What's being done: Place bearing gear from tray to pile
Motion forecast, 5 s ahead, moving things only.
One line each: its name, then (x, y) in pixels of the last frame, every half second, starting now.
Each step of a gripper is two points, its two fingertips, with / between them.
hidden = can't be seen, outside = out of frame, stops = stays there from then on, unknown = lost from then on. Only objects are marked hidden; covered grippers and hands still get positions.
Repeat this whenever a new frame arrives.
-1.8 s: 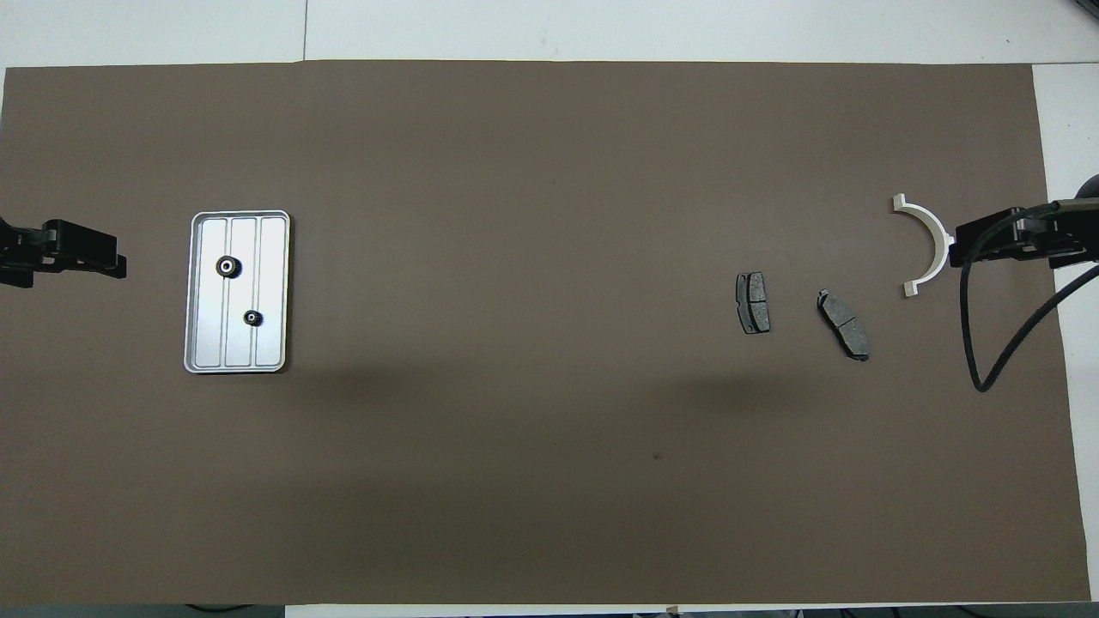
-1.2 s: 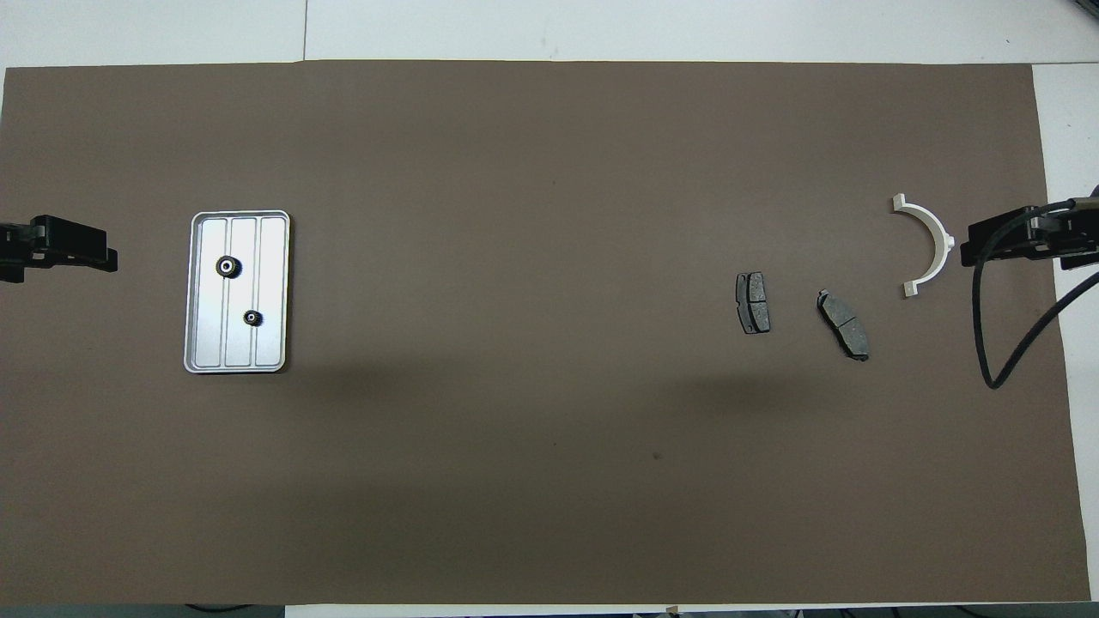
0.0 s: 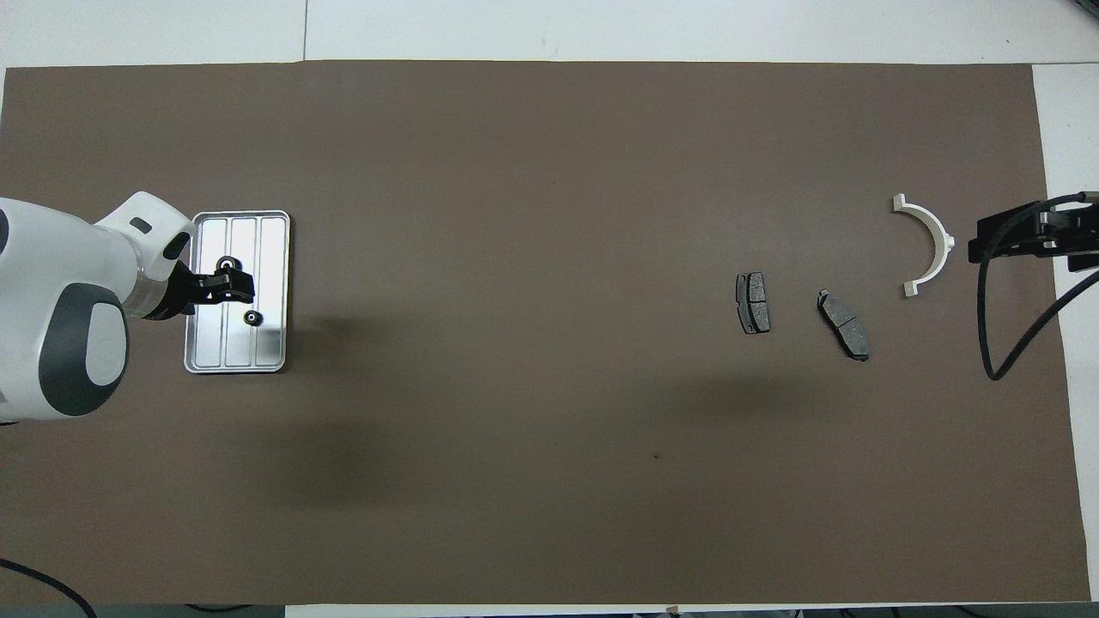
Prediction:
small black bearing gear: (252, 318) (252, 318) (252, 318) (252, 318) (252, 318) (252, 318) (296, 285) hidden hidden hidden hidden
robot's left gripper: (245, 293)/(190, 305) (243, 301)/(223, 305) (254, 300)/(223, 307) (260, 307)/(229, 314) (260, 311)/(235, 317) (259, 315)/(243, 319) (295, 280)/(280, 286) (474, 274)/(459, 283) (529, 273)/(516, 282) (530, 277)/(518, 286) (529, 287)/(517, 296)

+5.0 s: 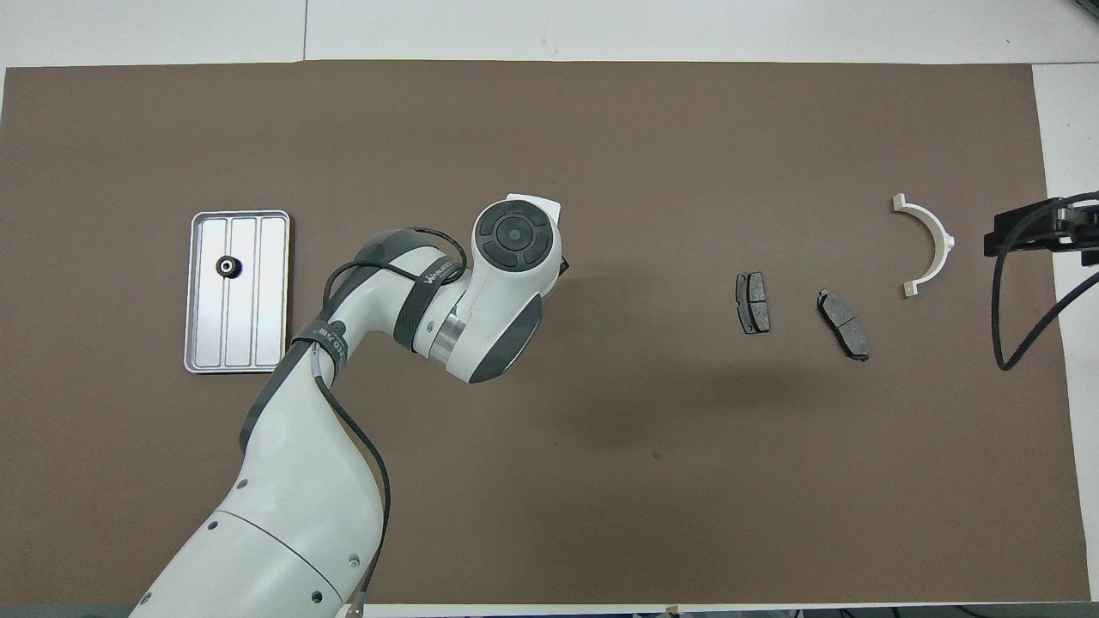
robot's left gripper: (529, 288)/(517, 296) (535, 283)/(508, 302) (486, 245)/(435, 279) (351, 224)/(289, 244) (262, 229)/(198, 236) (240, 236)/(182, 241) (240, 256)/(185, 261) (240, 259)/(190, 265) (240, 262)/(199, 268) stops
robot's right gripper: (1084, 254)/(992, 245) (1083, 253)/(991, 245) (1076, 244)/(984, 237) (956, 208)/(872, 203) (753, 202)/(677, 190) (612, 262)/(540, 251) (552, 289)/(488, 283) (556, 299)/(493, 295) (558, 304)/(497, 300) (557, 298)/(497, 293) (550, 298)/(492, 293)

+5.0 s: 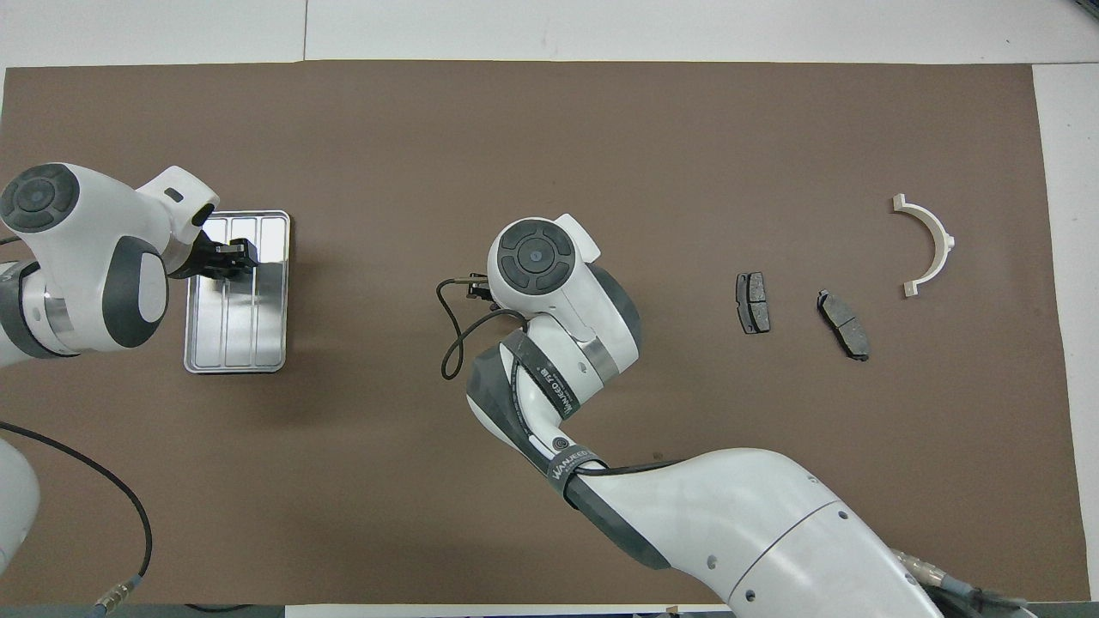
large black bearing gear: (228, 266) (228, 266) (232, 257) (287, 253) (384, 258) hidden hidden hidden hidden hidden (551, 285)
robot's left gripper: (244, 263)/(207, 268) (238, 264)/(214, 267) (243, 251)/(220, 256) (296, 245)/(274, 253) (384, 249)/(363, 262) (520, 267)/(499, 282) (570, 280)/(550, 292) (565, 275)/(546, 288) (562, 276)/(543, 288) (560, 263)/(524, 288) (513, 225)/(461, 263)
robot's right gripper: (550, 298)/(492, 293) (546, 294)/(491, 288) (536, 293)/(503, 289) (527, 292)/(513, 291) (583, 231)/(568, 230) (800, 154)/(784, 157) (908, 191)/(892, 194) (873, 223)/(858, 226) (869, 229)/(854, 232) (863, 243)/(849, 246) (883, 235)/(845, 243)

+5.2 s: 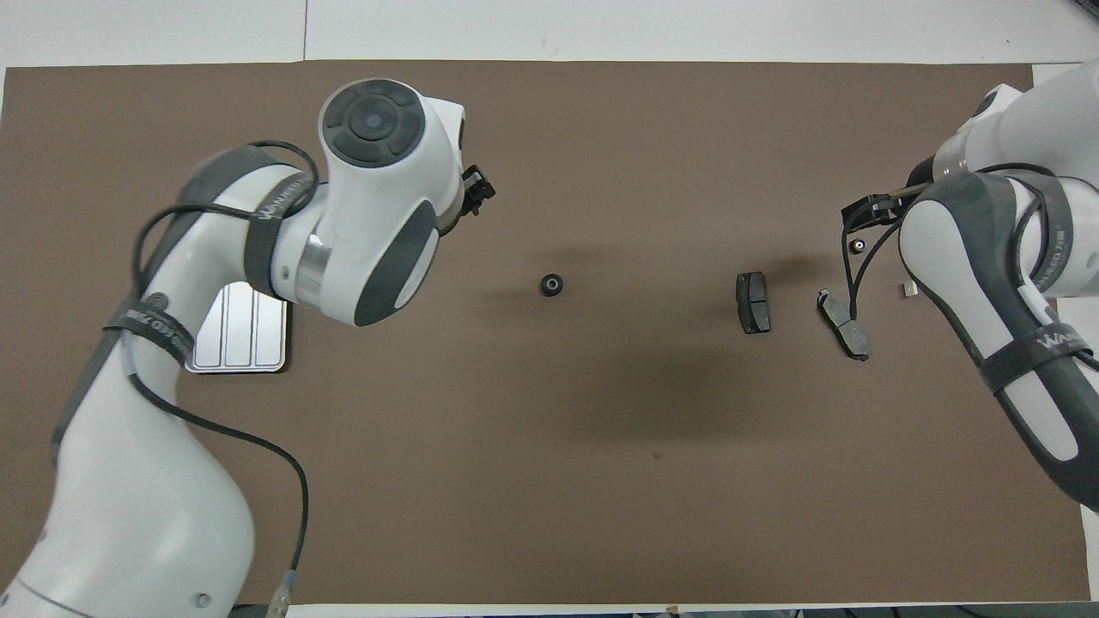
robot's left gripper: (465, 206)/(408, 246) (322, 205)/(248, 240) (190, 221)/(102, 250) (162, 244)/(73, 268) (167, 278)/(76, 298) (172, 282)/(83, 302) (175, 273)/(88, 292) (180, 269)/(92, 287) (176, 262)/(88, 281) stops
robot's right gripper: (907, 212)/(848, 223) (752, 215)/(680, 216) (613, 277)/(546, 277) (576, 287)/(520, 285) (582, 276)/(528, 273) (580, 276)/(527, 274) (564, 277)/(542, 277) (565, 276)/(544, 276) (627, 220)/(604, 220) (820, 173)/(797, 178) (824, 214)/(802, 220)

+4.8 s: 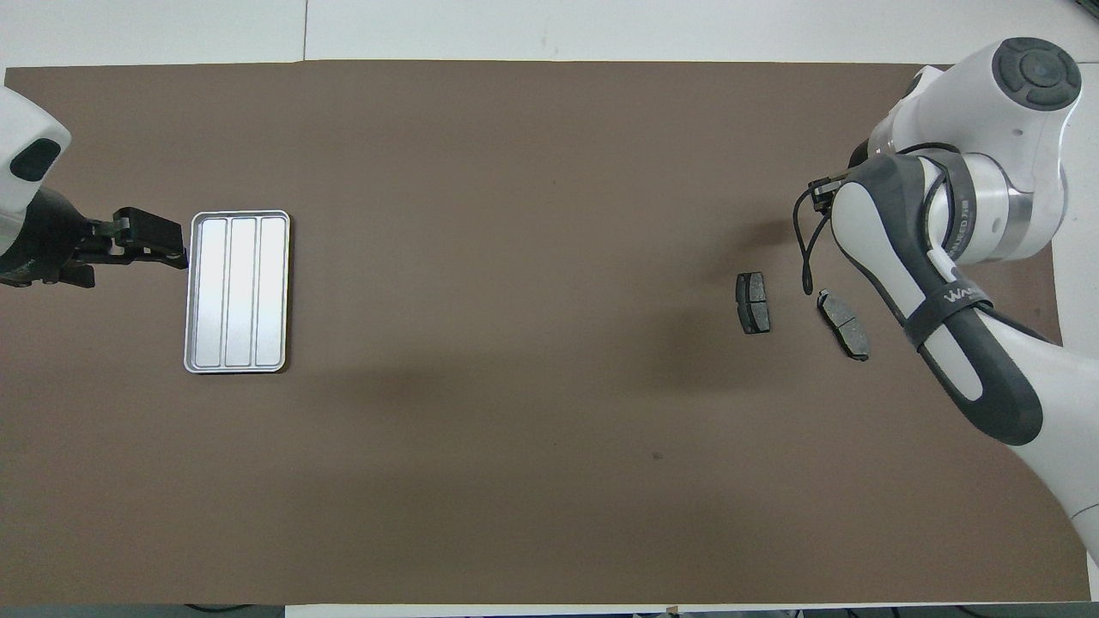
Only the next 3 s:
robot's right gripper: (839, 196)/(817, 202) (818, 237)/(797, 243) (818, 242)/(795, 249) (869, 213)/(806, 227) (951, 201)/(874, 214) (1047, 266)/(953, 271) (1063, 262)/(967, 266)

